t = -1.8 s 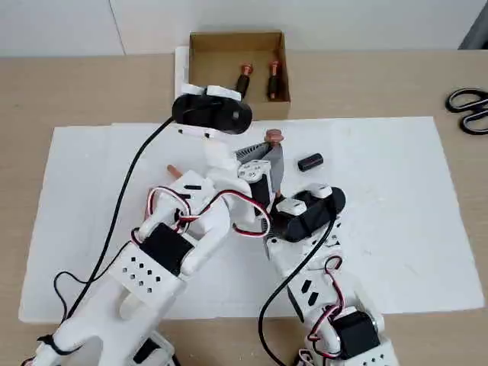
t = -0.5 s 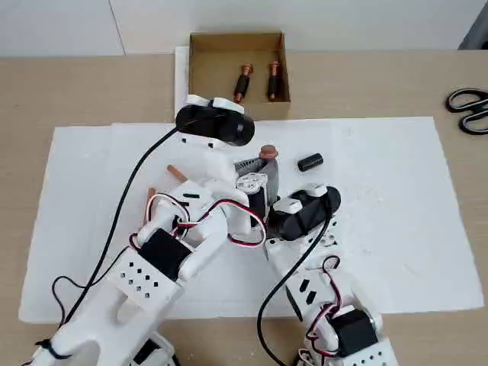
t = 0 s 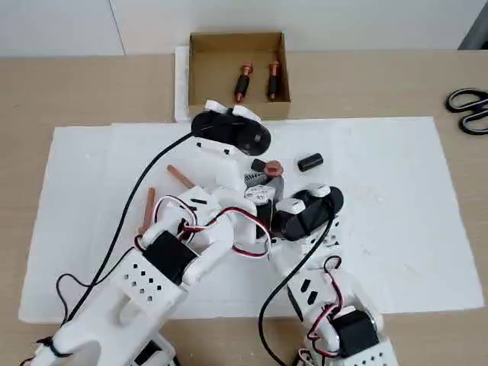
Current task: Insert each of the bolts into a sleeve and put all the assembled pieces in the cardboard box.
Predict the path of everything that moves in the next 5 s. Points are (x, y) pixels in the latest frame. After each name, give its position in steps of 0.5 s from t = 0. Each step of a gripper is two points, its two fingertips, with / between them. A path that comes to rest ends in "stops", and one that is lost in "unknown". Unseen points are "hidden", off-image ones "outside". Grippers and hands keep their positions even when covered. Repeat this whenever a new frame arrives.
copper-colored bolt: (274, 194) (275, 207) hidden hidden (286, 211) (300, 203) hidden hidden hidden (262, 85) (262, 85)
black sleeve: (278, 213) (278, 214) (278, 214) (278, 214) (286, 209) (300, 201) hidden hidden hidden (262, 85) (262, 85)
left gripper: (268, 175)/(280, 177) (268, 190)/(280, 192) (260, 184)/(282, 191) (252, 177)/(284, 189) (188, 161)/(222, 167) (121, 165)/(145, 166) (121, 172)/(144, 174) (122, 177)/(145, 179) (122, 180)/(146, 182) (122, 180)/(146, 182) (123, 185)/(147, 187)
right gripper: (269, 213)/(286, 209) (269, 214)/(286, 210) (269, 214)/(286, 210) (268, 214)/(286, 210) (276, 206)/(295, 203) (284, 143)/(303, 140) (272, 65)/(289, 62) (261, 75)/(276, 73) (251, 78)/(273, 75) (266, 77)/(290, 74) (275, 95)/(305, 91)

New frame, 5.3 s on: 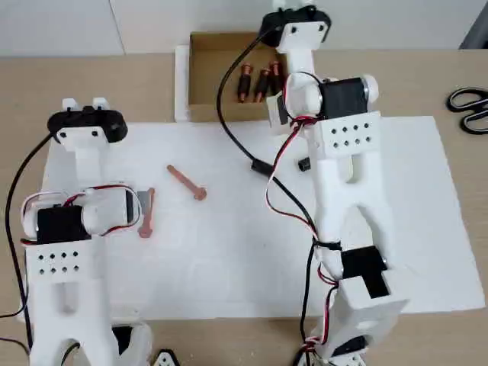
black sleeve: (310, 162) (310, 162) (310, 162) (310, 162) (310, 164) (315, 162) (314, 165) (304, 181) (303, 188) (302, 191) (301, 194)
right gripper: (274, 120)/(309, 113) (292, 140)/(324, 147) (291, 156)/(323, 167) (300, 153)/(321, 172) (303, 158)/(316, 172) (307, 156)/(320, 170) (304, 160)/(320, 170) (295, 179)/(313, 180) (295, 185)/(312, 186) (293, 189)/(311, 189) (292, 191)/(309, 191)

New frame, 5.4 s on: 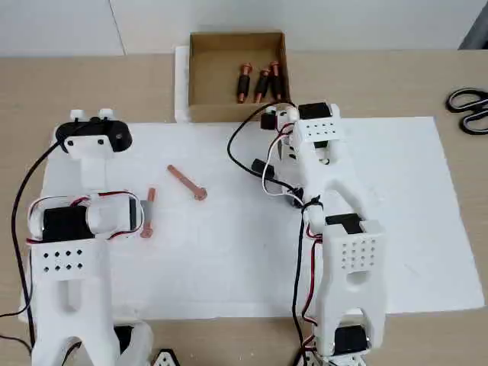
copper-colored bolt: (148, 213) (148, 213) (148, 213) (148, 213) (150, 214) (151, 178) (159, 169) (163, 192) (163, 197) stops
black sleeve: (300, 196) (306, 191) (312, 186) (318, 181) stops
left gripper: (127, 201)/(152, 203) (128, 206)/(153, 208) (128, 211)/(154, 213) (129, 217)/(155, 218) (143, 217)/(156, 220) (143, 183)/(155, 187) (150, 165)/(152, 177) (151, 187)/(151, 199) (151, 182)/(153, 192) (146, 146)/(155, 154) (142, 157)/(162, 153)
right gripper: (291, 194)/(308, 192) (296, 189)/(314, 188) (302, 185)/(320, 184) (308, 181)/(326, 179) stops

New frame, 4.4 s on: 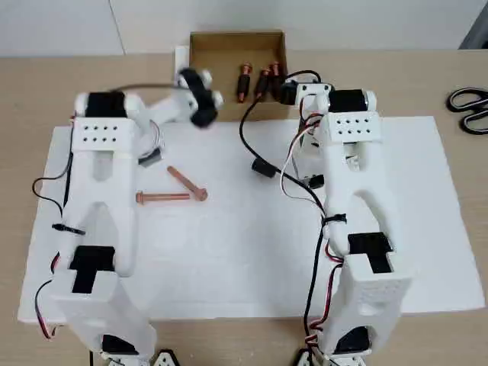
copper-colored bolt: (163, 197) (163, 197) (163, 197) (163, 198) (163, 198) (163, 199) (162, 200) (159, 201) (154, 181) (156, 152) (154, 139)
black sleeve: (318, 181) (318, 181) (318, 181) (318, 181) (318, 181) (318, 181) (318, 181) (318, 181) (321, 169) (334, 139) (336, 188)
left gripper: (148, 148)/(155, 159) (142, 152)/(160, 150) (143, 179)/(173, 158) (144, 198)/(180, 162) (143, 202)/(170, 173) (142, 206)/(161, 184) (143, 204)/(157, 190) (148, 193)/(162, 187) (147, 167)/(161, 166) (148, 134)/(162, 133) (144, 113)/(160, 111)
right gripper: (308, 181)/(326, 179) (308, 181)/(326, 179) (308, 181)/(326, 179) (308, 181)/(326, 179) (308, 181)/(326, 179) (308, 181)/(326, 179) (308, 181)/(326, 179) (308, 181)/(326, 179) (310, 171)/(331, 169) (321, 149)/(346, 144) (315, 194)/(338, 191)

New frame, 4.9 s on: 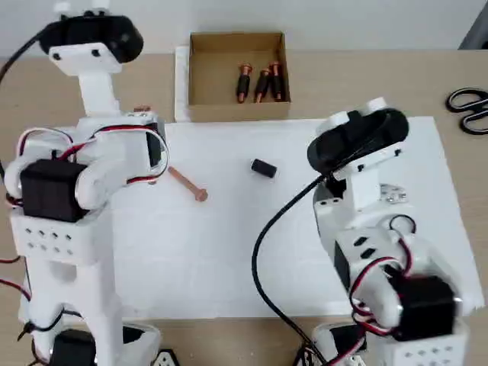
copper-colored bolt: (147, 143) (183, 121) (221, 136) (239, 151) (246, 160) (253, 168) (256, 172) (259, 170) (262, 176) (264, 182) (266, 188)
left gripper: (137, 117)/(153, 115) (169, 97)/(186, 95) (210, 113)/(226, 111) (229, 128)/(245, 127) (236, 137)/(251, 135) (243, 146)/(258, 143) (247, 151)/(262, 149) (250, 149)/(265, 146) (253, 155)/(269, 153) (255, 161)/(270, 160) (256, 168)/(272, 168)
right gripper: (323, 191)/(347, 188) (283, 208)/(302, 203) (267, 215)/(285, 210) (262, 217)/(280, 211) (261, 216)/(280, 211) (261, 216)/(279, 210) (262, 216)/(281, 210) stops

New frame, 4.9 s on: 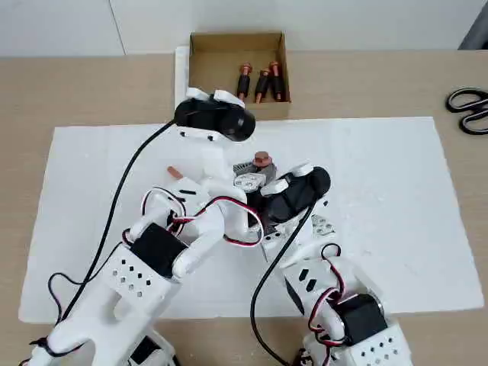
copper-colored bolt: (265, 186) (268, 194) (271, 202) hidden hidden hidden hidden hidden hidden (283, 61) hidden
black sleeve: hidden hidden hidden hidden hidden hidden hidden hidden hidden (282, 58) (265, 72)
left gripper: (255, 165)/(271, 165) (259, 176)/(274, 176) (262, 186)/(276, 186) (259, 189)/(277, 198) (252, 187)/(279, 213) (234, 182)/(271, 206) (208, 173)/(258, 185) (175, 176)/(225, 182) (137, 187)/(181, 190) (99, 197)/(136, 199) (100, 199)/(137, 201)
right gripper: (265, 217)/(284, 211) (266, 216)/(284, 211) (266, 216)/(284, 211) (265, 216)/(283, 210) (262, 216)/(281, 210) (261, 216)/(279, 210) (260, 216)/(279, 210) (263, 180)/(281, 175) (268, 121)/(286, 117) (272, 61)/(291, 58) (257, 77)/(274, 74)

